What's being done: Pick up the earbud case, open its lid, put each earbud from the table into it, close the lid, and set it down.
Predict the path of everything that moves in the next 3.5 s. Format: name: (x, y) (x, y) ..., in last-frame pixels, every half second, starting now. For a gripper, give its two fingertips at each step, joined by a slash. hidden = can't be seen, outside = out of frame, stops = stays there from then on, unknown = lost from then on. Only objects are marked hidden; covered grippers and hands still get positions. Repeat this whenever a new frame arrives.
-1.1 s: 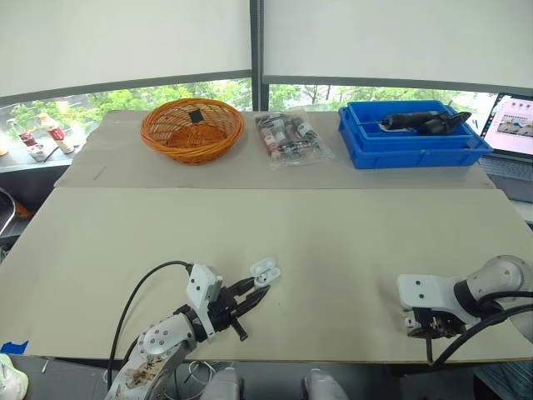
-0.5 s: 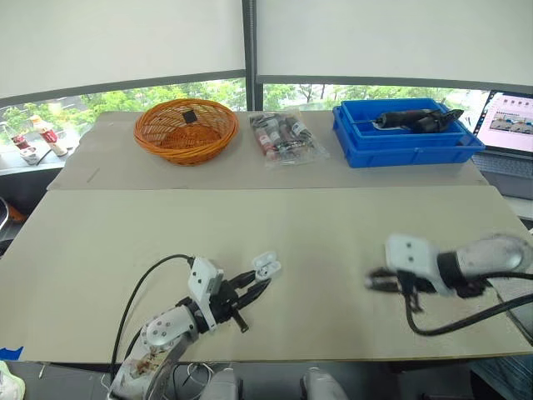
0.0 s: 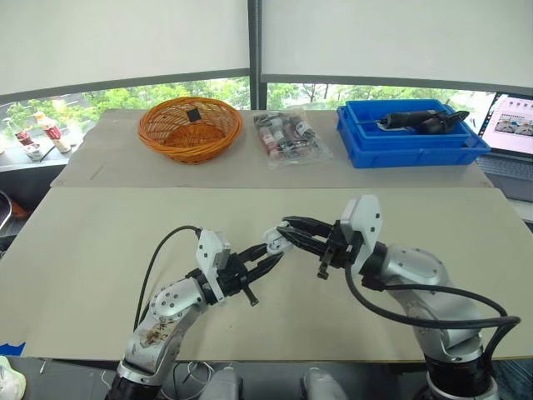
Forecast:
white earbud case: (277, 240) (277, 237) (277, 240) (281, 247) (298, 258) (318, 270) (311, 268) (300, 262)
white earbud: (282, 226) (283, 229) (282, 237) (287, 247) (304, 260) (326, 273) hidden hidden
left gripper: (273, 244)/(284, 252) (272, 241)/(283, 249) (273, 244)/(283, 252) (276, 250)/(285, 260) (292, 260)/(299, 273) (312, 267)/(317, 282) (308, 265)/(312, 276) (298, 262)/(301, 267)
right gripper: (282, 219)/(277, 228) (284, 221)/(279, 230) (282, 227)/(277, 237) (328, 219)/(314, 240) (344, 224)/(333, 241) (324, 247)/(323, 250) (325, 261)/(325, 264) (341, 262)/(341, 264)

